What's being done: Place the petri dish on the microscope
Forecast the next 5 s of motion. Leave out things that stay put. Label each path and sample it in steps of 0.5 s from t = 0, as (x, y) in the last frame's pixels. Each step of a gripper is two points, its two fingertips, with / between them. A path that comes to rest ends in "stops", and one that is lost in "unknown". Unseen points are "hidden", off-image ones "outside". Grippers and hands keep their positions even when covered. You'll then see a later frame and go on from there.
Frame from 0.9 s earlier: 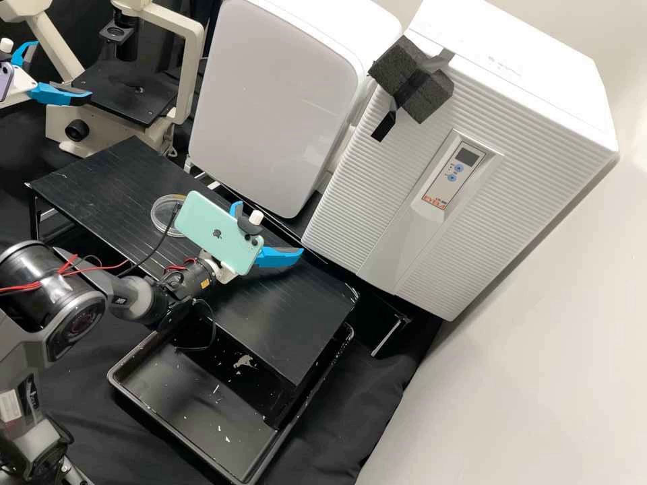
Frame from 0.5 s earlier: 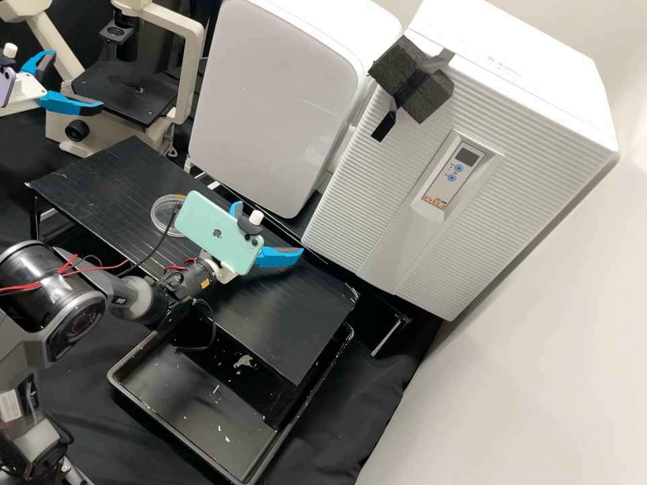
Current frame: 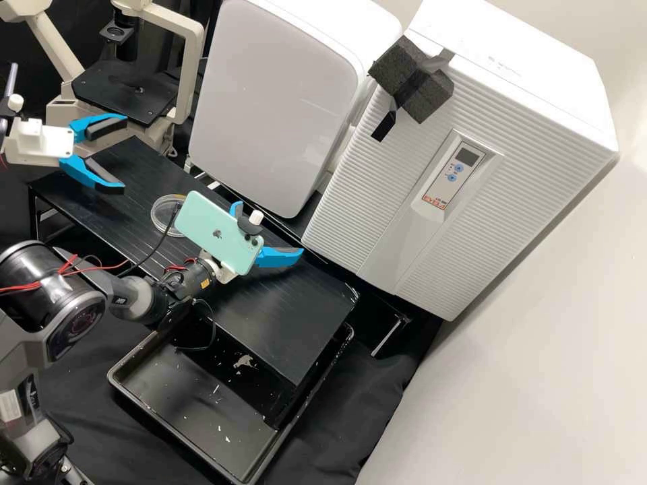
clear petri dish: (172, 215) (172, 215) (172, 215) (172, 215) (172, 215) (172, 215) (172, 216) (174, 217) (173, 216) (159, 200) (131, 162)
left gripper: (124, 187)/(127, 118) (136, 223)/(155, 161) (162, 233)/(177, 171) (179, 240)/(191, 180) (182, 241)/(191, 183) (182, 241)/(187, 184) (182, 241)/(188, 186) (184, 240)/(191, 192) (183, 239)/(190, 195) (169, 220)/(173, 177) (141, 178)/(134, 135)

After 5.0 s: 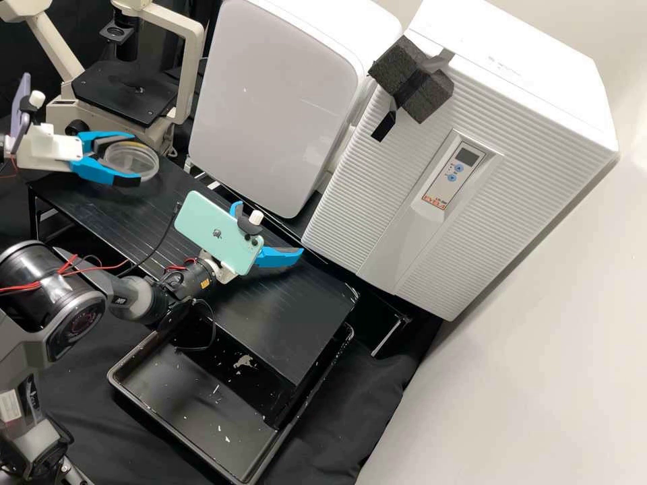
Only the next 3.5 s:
clear petri dish: (131, 162) (125, 127) (119, 92) (126, 84) stops
left gripper: (141, 178)/(134, 135) (140, 140)/(122, 104) (139, 102)/(109, 72) (148, 94)/(114, 64) (149, 94)/(114, 63) (150, 94)/(113, 62) (124, 103)/(78, 67) (109, 109)/(57, 71)

